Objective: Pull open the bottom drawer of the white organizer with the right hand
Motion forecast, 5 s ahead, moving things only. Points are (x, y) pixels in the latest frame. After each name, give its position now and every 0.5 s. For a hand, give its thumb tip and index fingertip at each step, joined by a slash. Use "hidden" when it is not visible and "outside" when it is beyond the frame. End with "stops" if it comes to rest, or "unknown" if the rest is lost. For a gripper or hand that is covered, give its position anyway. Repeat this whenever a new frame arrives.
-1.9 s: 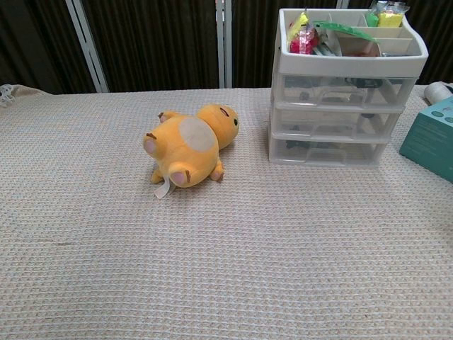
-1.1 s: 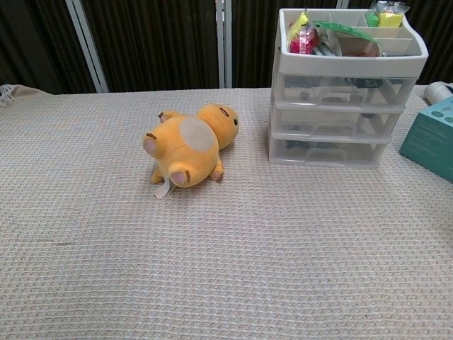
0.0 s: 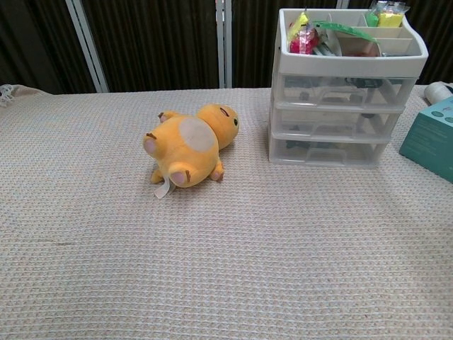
right robot hand: outside (369, 136)/(389, 193) (326, 174)/(329, 191) (310, 167)/(312, 164) (318, 160)/(319, 150) (323, 160)/(325, 145) (325, 161)/(329, 144) (324, 157)/(328, 141) (321, 156)/(327, 141) (319, 159)/(328, 144) (322, 162)/(330, 143)

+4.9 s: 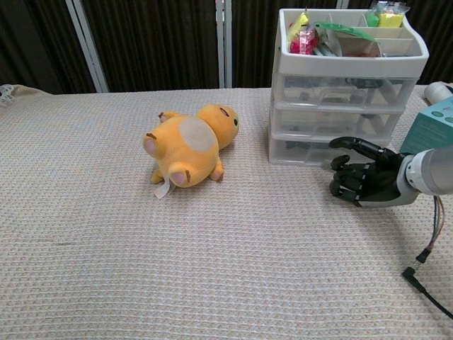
clear plastic drawer: (326, 139) (326, 137) (326, 138) (326, 143) (326, 146) (326, 147) (326, 147) (326, 147) (326, 147) (327, 152) (331, 166)
small teal sharpener: (321, 144) (321, 142) (321, 144) (321, 148) (321, 151) (321, 152) (321, 152) (321, 152) (321, 152) (321, 157) (326, 172)
black staple remover: (297, 140) (297, 138) (297, 140) (297, 144) (296, 147) (296, 147) (296, 147) (296, 147) (296, 147) (296, 152) (299, 166)
yellow eraser: hidden hidden hidden hidden hidden (340, 149) (340, 149) (340, 149) (340, 149) (341, 154) (345, 168)
right robot hand: (321, 164)/(329, 145) (324, 155)/(332, 137) (325, 156)/(334, 139) (322, 162)/(333, 145) (320, 168)/(332, 148) (324, 174)/(340, 154) (362, 152)/(378, 161) (372, 148)/(383, 177) (363, 150)/(372, 183) (358, 159)/(365, 185) (366, 182)/(374, 193)

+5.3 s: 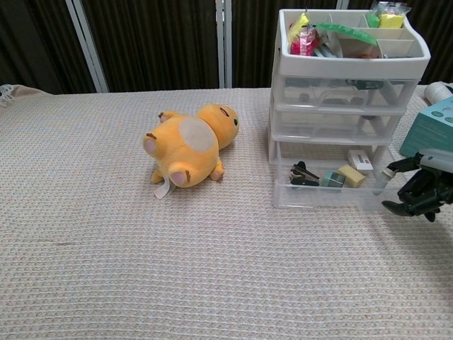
clear plastic drawer: (337, 174) (343, 181) (348, 185) stops
white organizer: (343, 87) (347, 90) (349, 93) stops
small teal sharpener: (333, 181) (339, 187) (345, 190) (341, 191) stops
black staple remover: (303, 176) (308, 181) (314, 185) (310, 186) stops
yellow eraser: (351, 176) (356, 181) (362, 183) stops
small white box: (360, 161) (365, 166) (368, 167) stops
right robot hand: (375, 193)/(383, 203) (384, 197)/(392, 208) (392, 199)/(401, 212) (378, 169)/(392, 212) (376, 156)/(385, 192) (366, 152)/(366, 180) (363, 164)/(358, 187) (352, 171)/(346, 195) (345, 174)/(338, 197) (347, 179)/(339, 200) (347, 183)/(340, 201)

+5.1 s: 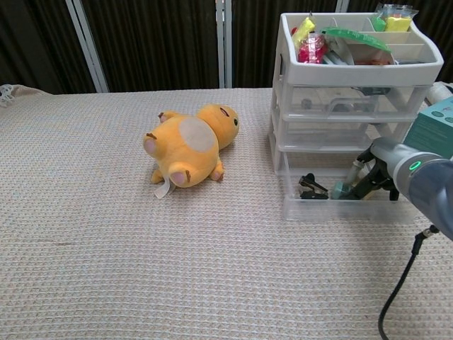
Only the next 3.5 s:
small teal sharpener: (342, 192) (344, 191) (350, 188) (360, 173) (386, 147) hidden hidden hidden
right robot hand: (347, 183)/(340, 201) (351, 182)/(346, 198) (357, 179)/(354, 195) (364, 165)/(359, 179) (391, 140)/(386, 153) outside outside outside

